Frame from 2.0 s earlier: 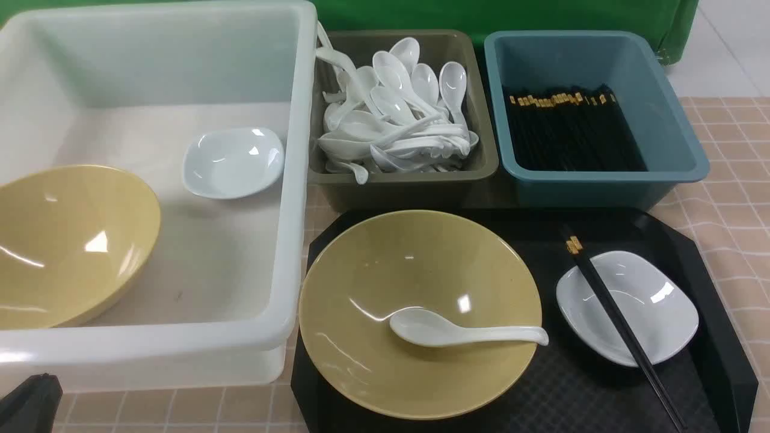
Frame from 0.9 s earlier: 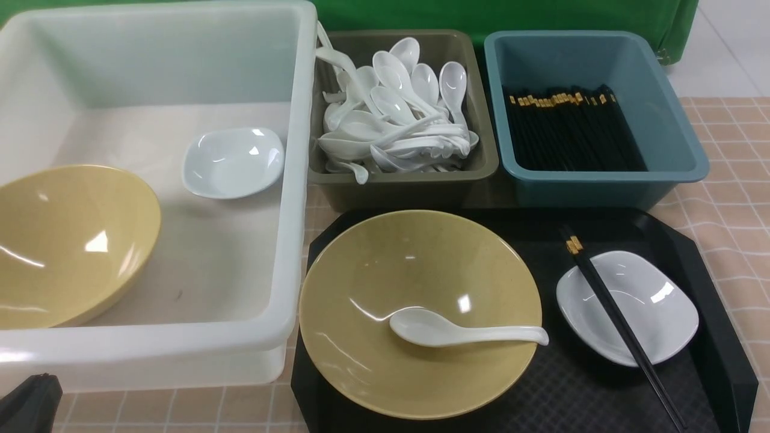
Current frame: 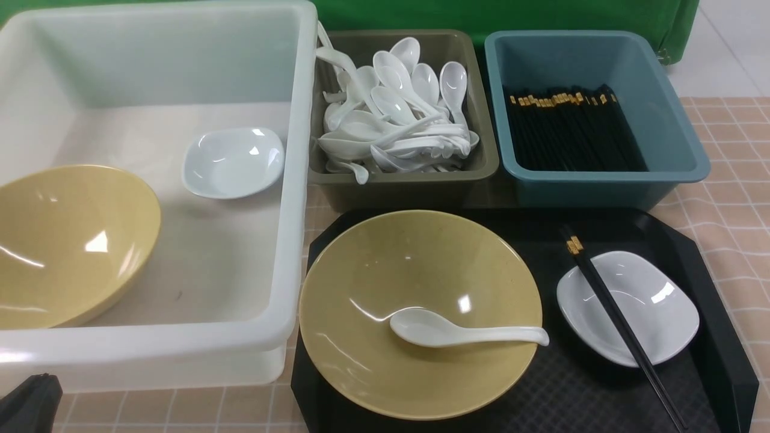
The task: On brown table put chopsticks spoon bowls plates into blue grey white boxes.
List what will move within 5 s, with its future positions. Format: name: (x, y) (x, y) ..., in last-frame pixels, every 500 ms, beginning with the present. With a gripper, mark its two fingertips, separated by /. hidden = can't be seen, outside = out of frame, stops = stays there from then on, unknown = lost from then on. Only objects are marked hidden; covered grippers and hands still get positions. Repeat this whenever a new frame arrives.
black chopsticks with gold bands: (624, 327) (624, 327) (624, 327) (624, 327) (624, 327) (624, 327) (624, 327) (625, 305) (626, 283) (612, 185) (589, 88)
robot's left gripper: (53, 388)/(53, 388) (53, 379)/(53, 379) (79, 356)/(79, 356) (99, 355)/(99, 355) (112, 298)/(112, 298) (252, 275)/(252, 275) (363, 233)/(363, 233) (373, 239)/(373, 239) (370, 242)/(371, 242) (387, 181)/(387, 181) (421, 29)/(421, 30)
robot's right gripper: outside outside outside outside outside (685, 309)/(689, 306) (627, 304)/(655, 287) (597, 328)/(633, 310) (599, 316)/(612, 310) (577, 141)/(591, 135) (560, 43)/(579, 41)

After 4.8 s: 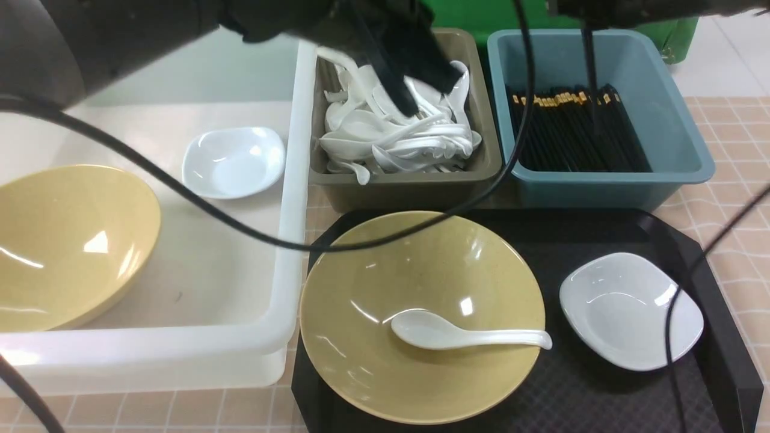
black chopsticks with gold bands: (590, 58) (587, 132) (587, 132) hidden hidden (587, 132) (587, 132) (587, 132) (587, 132) (587, 132) hidden
white soup spoon: (463, 332) (463, 332) (461, 330) (461, 330) (462, 333) (402, 198) (383, 28) (397, 106) stops
large yellow bowl: (421, 316) (421, 316) (420, 315) (420, 315) (420, 315) (420, 315) (420, 315) (420, 315) (420, 315) (421, 318) (438, 240)
robot's left gripper: (415, 47)/(416, 47) (397, 54)/(397, 54) (258, 257)/(258, 257) (264, 276)/(264, 276) (277, 326)/(277, 326) (220, 246)/(220, 247) (185, 195)/(185, 195) (342, 132)/(343, 132) (368, 192)/(396, 217) (378, 238)/(405, 260) (392, 196)/(393, 196)
robot's right gripper: (566, 12)/(580, 10) (557, 74)/(607, 66) (514, 177)/(539, 142) (453, 333)/(461, 286) (471, 376)/(475, 341) (410, 226)/(417, 212) (379, 52)/(400, 37) (433, 60)/(475, 27) (552, 136)/(569, 117) (569, 191)/(583, 174) (539, 161)/(552, 143)

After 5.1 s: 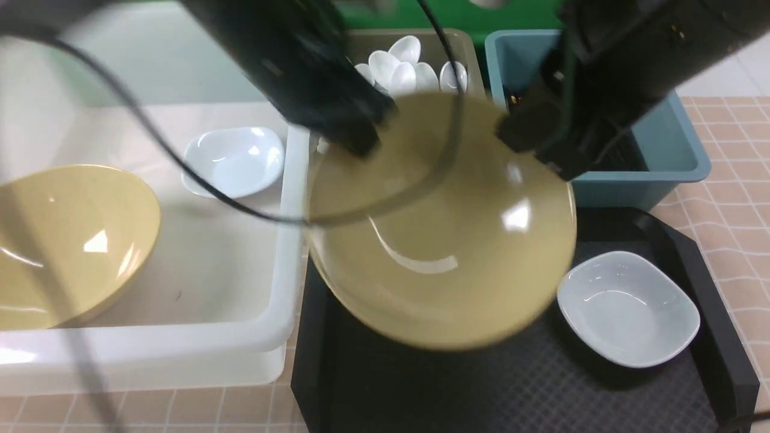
large yellow bowl: (442, 220) (126, 161) (73, 213) (48, 239) (41, 242) stops
small white dish: (628, 309) (628, 309) (628, 309) (628, 309) (628, 309) (626, 312) (623, 318) (535, 276) (321, 163) (205, 114) (229, 148)
robot's left gripper: (371, 156)/(372, 156) outside outside outside (205, 97)/(252, 101) (514, 246)/(553, 269) (576, 294)/(612, 308) (511, 211)/(511, 211) (187, 31)/(188, 31) (185, 97)/(185, 97) (178, 123)/(209, 127)
robot's right gripper: (512, 146)/(522, 129) (402, 101)/(404, 96) (400, 119)/(401, 113) (398, 124)/(400, 117) (525, 128)/(528, 124) (729, 226)/(733, 222) (762, 278)/(767, 273) (731, 225)/(737, 218) (400, 169)/(404, 160) (373, 180)/(377, 170) (404, 187)/(408, 175)

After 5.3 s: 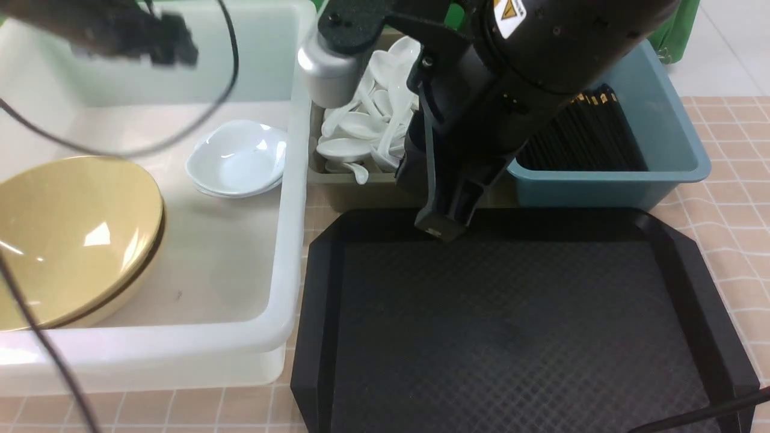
robot's left gripper: (149, 46)/(193, 53) (111, 58)/(112, 58) (26, 243)/(26, 243) outside outside outside outside outside outside outside (22, 351)/(22, 351)
robot's right gripper: (410, 192)/(414, 180) (484, 180)/(490, 168) (574, 226)/(583, 211) (611, 224)/(624, 205) (611, 225)/(624, 203) (697, 249)/(701, 244) outside outside stops

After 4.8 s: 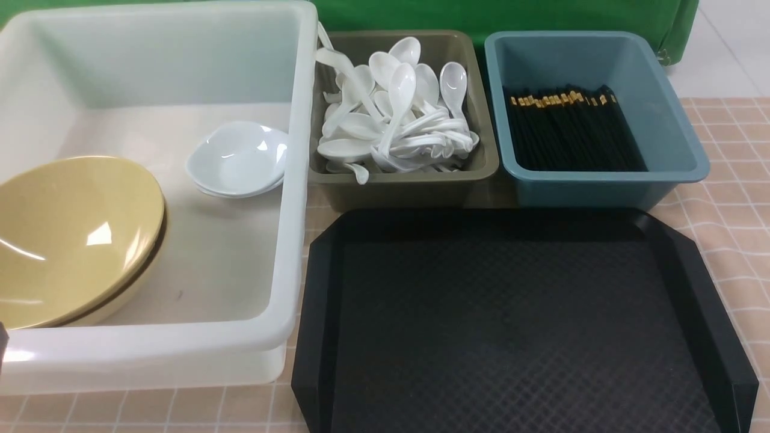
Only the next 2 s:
robot's left gripper: outside/(0, 329) (44, 385)/(44, 385) stops

